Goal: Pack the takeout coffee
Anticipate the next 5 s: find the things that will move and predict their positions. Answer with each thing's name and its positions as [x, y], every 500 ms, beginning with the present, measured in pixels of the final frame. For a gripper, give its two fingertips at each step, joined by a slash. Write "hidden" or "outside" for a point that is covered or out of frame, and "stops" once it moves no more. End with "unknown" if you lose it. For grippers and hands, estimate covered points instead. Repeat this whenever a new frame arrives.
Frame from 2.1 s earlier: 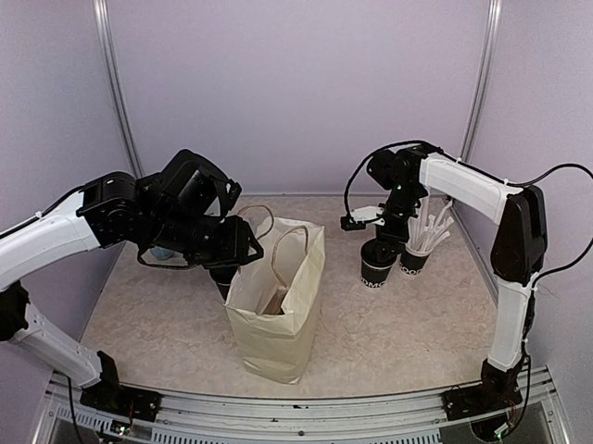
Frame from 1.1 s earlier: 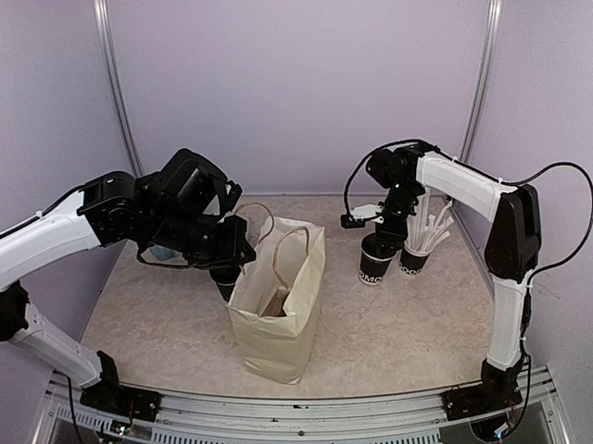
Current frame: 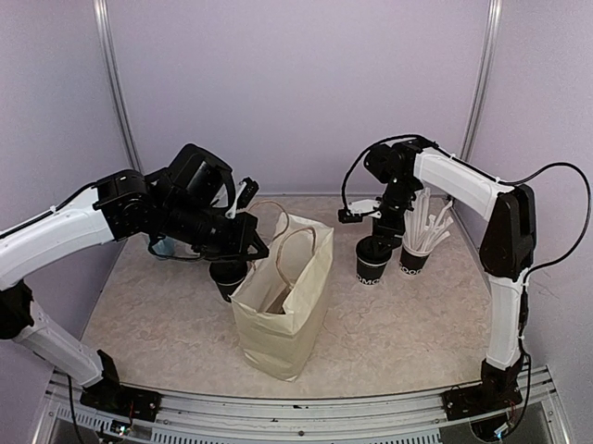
cream paper bag: [283, 295] [284, 295] [286, 295] [286, 295] [285, 295] [285, 295] [295, 292] [312, 285] [320, 283] stops
black lidded coffee cup: [372, 260] [372, 260] [372, 260] [373, 261] [373, 262] [374, 263] [368, 227] [365, 179] [365, 189] [350, 217] [344, 229]
robot's left gripper: [266, 254]/[267, 254] [268, 253]/[268, 253] [269, 252]/[269, 252] [270, 253]/[270, 253] [270, 254]/[271, 254] [270, 254]/[271, 254] [281, 250]/[281, 250] [303, 236]/[303, 236] [297, 226]/[310, 228] [283, 220]/[297, 221] [307, 210]/[330, 217]
robot's right gripper: [378, 255]/[379, 233] [377, 257]/[378, 236] [376, 256]/[377, 233] [375, 253]/[375, 229] [375, 260]/[376, 239] [375, 262]/[375, 242] [369, 236]/[371, 214] [379, 166]/[385, 138] [384, 203]/[380, 168] [368, 227]/[359, 195] [365, 231]/[356, 200]

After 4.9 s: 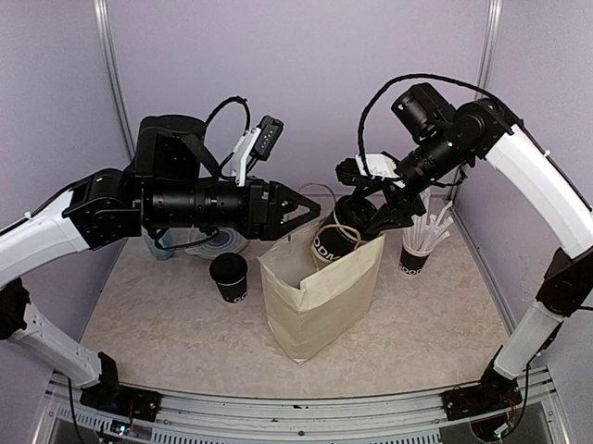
cream paper bag: [320, 287] [320, 289] [319, 296] [332, 296] [346, 294] [349, 295] [349, 293] [349, 293] [349, 293] [349, 293] [342, 277]
black lidded coffee cup: [344, 228] [344, 229] [345, 236] [358, 258] [361, 269] [363, 275] [363, 275] [359, 268] stops
robot's left gripper: [299, 205]/[320, 212] [329, 235]/[338, 240] [359, 266]/[359, 266] [313, 242]/[334, 258] [292, 222]/[315, 230] [331, 202]/[346, 211] [366, 206]/[367, 206] [338, 191]/[338, 191] [347, 188]/[365, 198] [374, 206]/[378, 209] [352, 189]/[352, 189]
robot's right gripper: [365, 231]/[356, 200] [363, 232]/[354, 202] [357, 245]/[347, 217] [374, 266]/[357, 235] [378, 285]/[359, 254] [377, 286]/[359, 255] [377, 285]/[358, 254] [373, 276]/[357, 244] [375, 279]/[360, 247] [377, 280]/[361, 249] [374, 275]/[360, 242]

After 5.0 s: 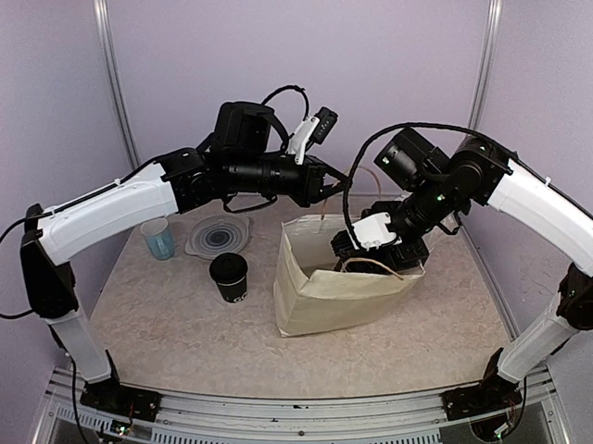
cream paper bag: [341, 276] [332, 280] [343, 291] [347, 303] [350, 312] [347, 307] [346, 302] [343, 298] [343, 298] [345, 303] [348, 295]
black lidded coffee cup: [361, 267] [357, 276] [358, 287] [358, 298] [357, 307] [353, 305] [354, 302] [348, 300] [345, 298] hidden hidden
robot's left gripper: [350, 184]/[351, 184] [345, 200]/[345, 200] [337, 190]/[359, 203] [307, 218]/[330, 221] [311, 257]/[333, 258] [312, 278]/[333, 280] [314, 280]/[333, 282] [313, 281]/[333, 282] [282, 243]/[305, 244] [217, 177]/[256, 181] [208, 221]/[246, 228]
robot's right gripper: [374, 275]/[361, 242] [373, 282]/[361, 250] [389, 302]/[377, 270] [387, 306]/[378, 274] [380, 310]/[373, 279] [376, 306]/[370, 275] [372, 308]/[366, 278] [366, 308]/[360, 278] [366, 309]/[357, 281] [366, 314]/[358, 286] [363, 313]/[352, 277]

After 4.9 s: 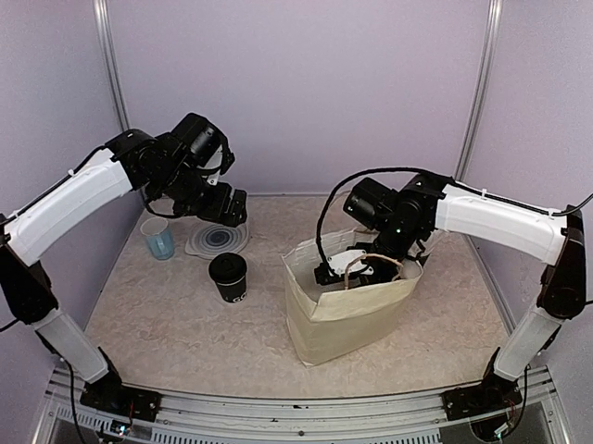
cream paper bag: [348, 297] [344, 282] [341, 274] [334, 266] [328, 255] [330, 253] [330, 246] [330, 248] [330, 248] [330, 250] [330, 253]
black lidded coffee cup: [229, 277] [229, 277] [229, 277] [231, 278] [231, 281] [232, 223] [236, 172] [291, 170] [300, 196] [310, 203] [314, 214]
robot's left gripper: [206, 212]/[245, 219] [207, 253]/[245, 261] [206, 259]/[241, 267] [216, 261]/[246, 268] [216, 263]/[244, 268] [209, 206]/[239, 205] [210, 160]/[239, 151] [264, 162]/[292, 158] [274, 184]/[302, 184] [285, 197]/[312, 198] [296, 200]/[324, 201]
robot's right gripper: [363, 314]/[353, 278] [363, 307]/[351, 269] [365, 309]/[352, 273] [355, 285]/[346, 251] [342, 249]/[337, 217] [345, 243]/[338, 211] [349, 220]/[343, 185] [362, 174]/[366, 143] [347, 184]/[352, 165] [343, 173]/[343, 173] [345, 174]/[345, 174]

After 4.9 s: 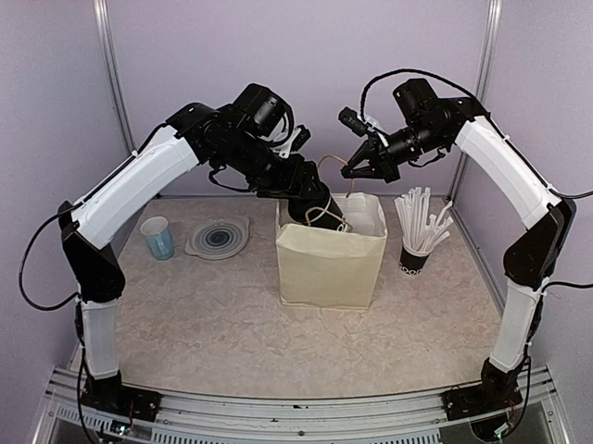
cream paper bag: [331, 252] [328, 257] [326, 264] [323, 279] [320, 290] [322, 295] [325, 310] [325, 312] [326, 311] [325, 311] [318, 324]
black lidded coffee cup: hidden hidden [350, 281] [345, 292] [340, 301] [341, 306] [334, 314] [334, 315] [335, 315] [336, 319] [337, 335]
black lidded coffee cup: [317, 209] [307, 231] [303, 251] [296, 265] [289, 273] hidden hidden hidden hidden hidden hidden
robot's left gripper: [295, 197]/[322, 197] [295, 209]/[323, 213] [282, 231]/[312, 245] [273, 257]/[304, 277] [267, 250]/[298, 270] [280, 255]/[309, 276] [277, 272]/[302, 294] [283, 271]/[307, 294] [285, 277]/[308, 301] [287, 279]/[310, 303] [281, 301]/[305, 325]
robot's right gripper: [345, 174]/[345, 174] [347, 173]/[347, 173] [357, 185]/[354, 173] [340, 187]/[342, 179] [325, 246]/[328, 240] [323, 271]/[325, 266] [321, 281]/[324, 277] [321, 286]/[323, 282] [320, 288]/[322, 285] [318, 293]/[320, 290] [309, 306]/[311, 304]

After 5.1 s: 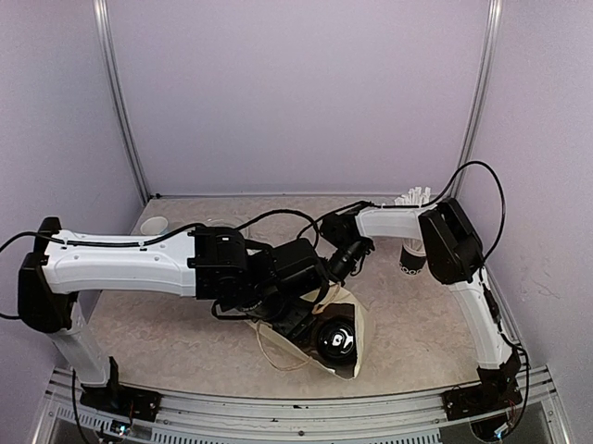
cream paper bag: [317, 327] [317, 325] [318, 323] [320, 322] [319, 321] [315, 319] [313, 316] [313, 313] [315, 305] [315, 294] [313, 292]
robot's left gripper: [280, 303]/[304, 328] [283, 301]/[306, 326] [289, 299]/[311, 323] [291, 297]/[318, 323] [297, 287]/[331, 313] [293, 261]/[327, 279] [287, 220]/[314, 235] [320, 230]/[338, 246] [328, 220]/[328, 220] [305, 206]/[305, 206] [291, 201]/[304, 206]
robot's right gripper: [308, 308]/[309, 305] [319, 264]/[321, 259] [332, 228]/[331, 221] [344, 207]/[342, 197] [347, 205]/[344, 195] [356, 194]/[355, 181] [371, 186]/[371, 170] [409, 182]/[411, 166] [420, 200]/[424, 190] [427, 196]/[433, 187] [416, 195]/[421, 188]

